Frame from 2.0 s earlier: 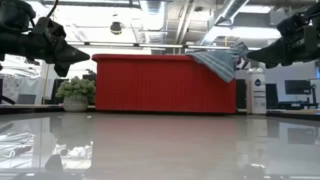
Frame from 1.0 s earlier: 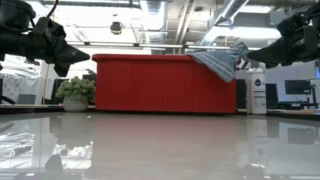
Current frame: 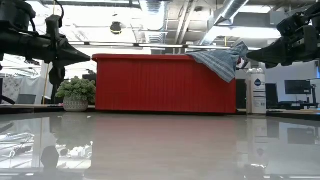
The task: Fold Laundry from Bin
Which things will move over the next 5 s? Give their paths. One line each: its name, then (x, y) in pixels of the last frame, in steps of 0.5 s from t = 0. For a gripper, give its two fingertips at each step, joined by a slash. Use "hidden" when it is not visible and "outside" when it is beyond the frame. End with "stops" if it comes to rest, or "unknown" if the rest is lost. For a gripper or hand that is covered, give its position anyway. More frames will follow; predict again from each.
blue striped cloth: (213, 64) (213, 64) (213, 64) (213, 64) (213, 64) (213, 64) (213, 64) (210, 62) (204, 58) (198, 54) (193, 52)
robot's left gripper: (90, 57)/(90, 57) outside (168, 4)/outside (158, 40)/(162, 36) (149, 59)/(155, 58) (154, 61)/(160, 60) (161, 74)/(164, 72) (163, 47)/(163, 47) (157, 26)/(157, 26) (150, 15)/(150, 15) (150, 12)/(150, 12)
robot's right gripper: (245, 60)/(245, 61) (245, 59)/(245, 59) (245, 58)/(245, 59) (244, 58)/(244, 60) (244, 58)/(244, 60) (244, 56)/(243, 63) (244, 52)/(243, 61) (248, 16)/(249, 20) (213, 21)/(218, 22) (205, 41)/(209, 38) (196, 59)/(198, 54)

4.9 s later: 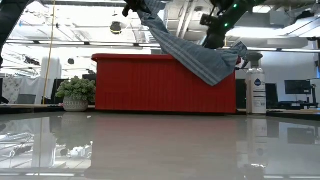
blue striped cloth: (194, 52) (191, 52) (189, 46) (196, 31) (200, 23) (202, 19) (236, 51) (271, 66) (260, 69) (208, 82) (154, 94)
robot's left gripper: (150, 12)/(150, 12) (150, 12)/(150, 12) (152, 7)/(152, 7) outside outside outside outside outside outside outside outside
robot's right gripper: (199, 57)/(200, 52) (194, 61)/(195, 58) (198, 23)/(198, 23) outside outside outside outside outside outside outside outside

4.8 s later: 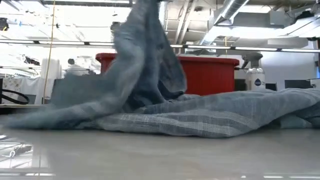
blue striped cloth: (162, 95) (140, 92) (125, 92) (138, 99) (150, 107) (152, 108) (153, 109) (153, 109) (153, 109) (153, 109) (151, 107)
robot's left gripper: outside outside outside (89, 6)/(82, 4) (98, 9)/(94, 4) (90, 62)/(104, 56) (80, 74)/(92, 56) (82, 79)/(96, 61) (66, 84)/(83, 68) (70, 84)/(76, 78) (86, 69)/(86, 69)
robot's right gripper: (143, 4)/(143, 4) (104, 10)/(105, 11) outside outside/(146, 7) (174, 21)/(167, 33) outside/(185, 13) outside outside/(194, 0) outside outside outside

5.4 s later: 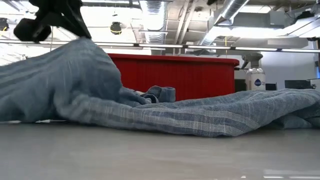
blue striped cloth: (142, 100) (173, 109) (169, 109) (169, 109) (171, 108) (176, 103) (180, 99) (178, 94) (175, 93) (174, 95) (173, 95)
robot's left gripper: (91, 36)/(91, 36) (85, 23)/(85, 23) (70, 31)/(70, 31) (99, 24)/(92, 8) (119, 81)/(110, 80) (112, 83)/(99, 81) (110, 80)/(97, 83) (110, 61)/(103, 59) (109, 60)/(110, 59) (122, 73)/(126, 75) (121, 89)/(125, 96)
robot's right gripper: outside/(209, 8) (219, 23)/(204, 38) (255, 35)/(228, 53) (289, 79)/(239, 80) (263, 128)/(234, 112) (240, 142)/(231, 131) (203, 93)/(203, 93) (176, 56)/(177, 56) (165, 60)/(165, 60) (160, 61)/(160, 61) (161, 61)/(161, 61)

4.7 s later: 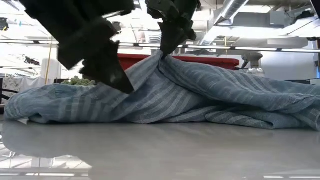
blue striped cloth: (173, 95) (173, 95) (170, 94) (167, 93) (165, 93) stops
robot's left gripper: (128, 86)/(132, 92) (117, 81)/(119, 84) (112, 52)/(112, 52) (56, 62)/(54, 66) (73, 101)/(77, 112) (62, 85)/(64, 91) (80, 40)/(80, 40) (76, 54)/(76, 55) (73, 49)/(73, 51) (48, 36)/(50, 30) (36, 81)/(40, 75)
robot's right gripper: (160, 61)/(160, 61) (161, 61)/(161, 61) (164, 46)/(164, 46) (167, 50)/(167, 50) (167, 50)/(167, 50) (169, 51)/(169, 51) (169, 51)/(169, 51) (169, 51)/(169, 51) (169, 52)/(170, 52) stops

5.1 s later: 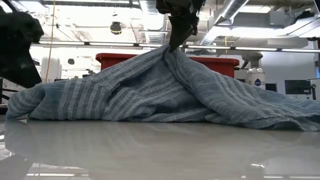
blue striped cloth: (164, 94) (167, 94) (170, 93) (171, 90) (172, 88) (173, 87) (176, 87) (159, 83) (136, 78) (124, 85) (125, 94)
robot's left gripper: (36, 88)/(40, 84) (39, 114)/(40, 114) (65, 51)/(65, 51) outside (41, 43)/(48, 33) (48, 99)/(67, 84) (66, 117)/(70, 114) (96, 5)/(96, 5) outside (22, 33)/(27, 30) (24, 29)/(30, 23)
robot's right gripper: (169, 54)/(169, 54) (167, 54)/(167, 54) (167, 53)/(167, 53) (172, 36)/(173, 37) (172, 35)/(172, 35) (172, 35)/(172, 35) (172, 35)/(172, 35) (174, 34)/(174, 34) (176, 28)/(177, 28) (177, 26)/(179, 28) (190, 20)/(193, 28)

